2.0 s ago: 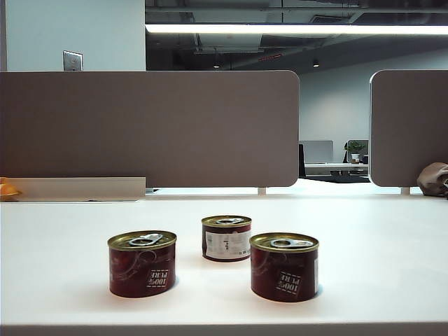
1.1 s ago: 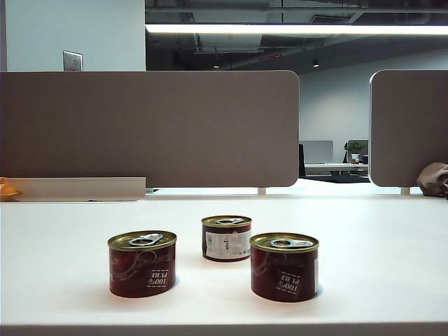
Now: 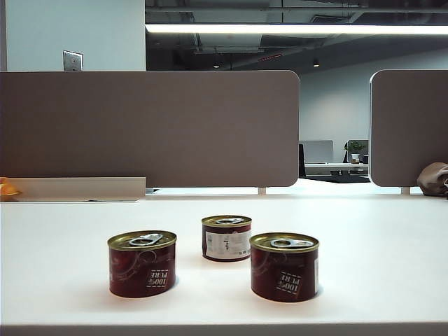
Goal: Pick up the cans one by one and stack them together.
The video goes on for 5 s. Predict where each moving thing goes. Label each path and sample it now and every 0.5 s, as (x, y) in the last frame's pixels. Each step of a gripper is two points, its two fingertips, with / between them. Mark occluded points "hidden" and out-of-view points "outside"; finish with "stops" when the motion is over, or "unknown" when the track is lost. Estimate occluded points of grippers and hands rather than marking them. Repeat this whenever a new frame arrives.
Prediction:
dark red can with gold lid: (284, 267) (284, 267) (284, 267) (284, 267) (285, 267) (284, 263) (248, 197) (230, 197) (223, 201) (213, 200) (208, 191)
dark red can with white label: (227, 238) (227, 238) (227, 238) (227, 238) (227, 238) (227, 238) (220, 236) (218, 235) (218, 235) (209, 233) (206, 232)
robot's right gripper: outside (396, 24)/(400, 35) (282, 185)/(302, 186) (251, 198)/(298, 207) (266, 260)/(311, 259) (268, 265)/(294, 263) (223, 176)/(250, 179) (211, 199)/(238, 199) (205, 200)/(232, 200) (196, 200)/(223, 200) (189, 192)/(216, 191)

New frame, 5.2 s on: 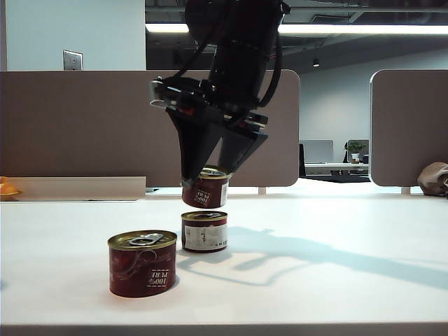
dark red can with gold lid: (206, 187) (206, 199) (208, 201) stops
robot's left gripper: outside outside outside outside (0, 84)/(10, 78) (74, 140)/(105, 129) (102, 208)/(137, 188) (135, 222)/(174, 220) (129, 250)/(168, 249) (137, 237)/(177, 234) (140, 215)/(180, 206)
robot's right gripper: (187, 187)/(214, 186) (187, 200)/(214, 199) (191, 204)/(222, 202) (184, 201)/(229, 199) (182, 98)/(206, 106) outside outside outside outside outside outside

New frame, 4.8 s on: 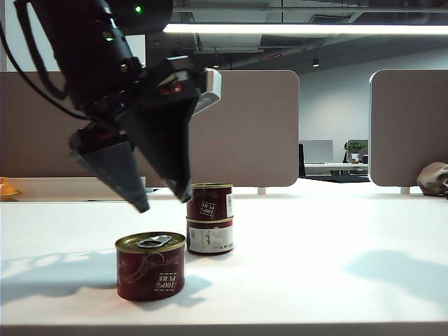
dark red can with gold lid: (150, 266) (150, 266) (149, 266) (148, 265) (147, 254) (143, 230) (159, 171) (178, 141) (192, 148) (200, 162) (205, 162)
robot's left gripper: (147, 211)/(187, 200) (140, 224)/(180, 215) (133, 258)/(172, 263) (143, 262)/(177, 266) (145, 264)/(174, 269) (129, 249)/(156, 257) (154, 166)/(182, 165) (173, 123)/(201, 120) (187, 146)/(214, 146) (195, 158)/(221, 156) (199, 159)/(225, 155)

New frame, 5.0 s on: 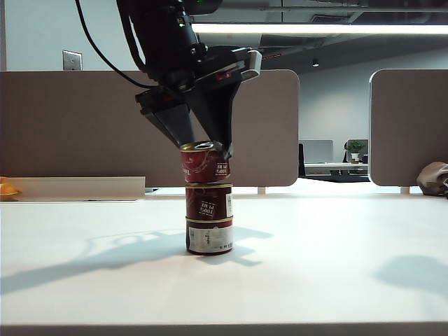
robot's left gripper: (199, 159)/(225, 155) (201, 167)/(228, 164) (202, 153)/(234, 150) (217, 94)/(221, 93) outside outside (143, 14)/(145, 13) (145, 78)/(147, 77) (145, 78)/(147, 77) (120, 28)/(122, 27) outside
robot's right gripper: outside outside outside outside outside outside outside (378, 56)/(379, 56) (379, 59)/(380, 60) (418, 35)/(419, 36) outside

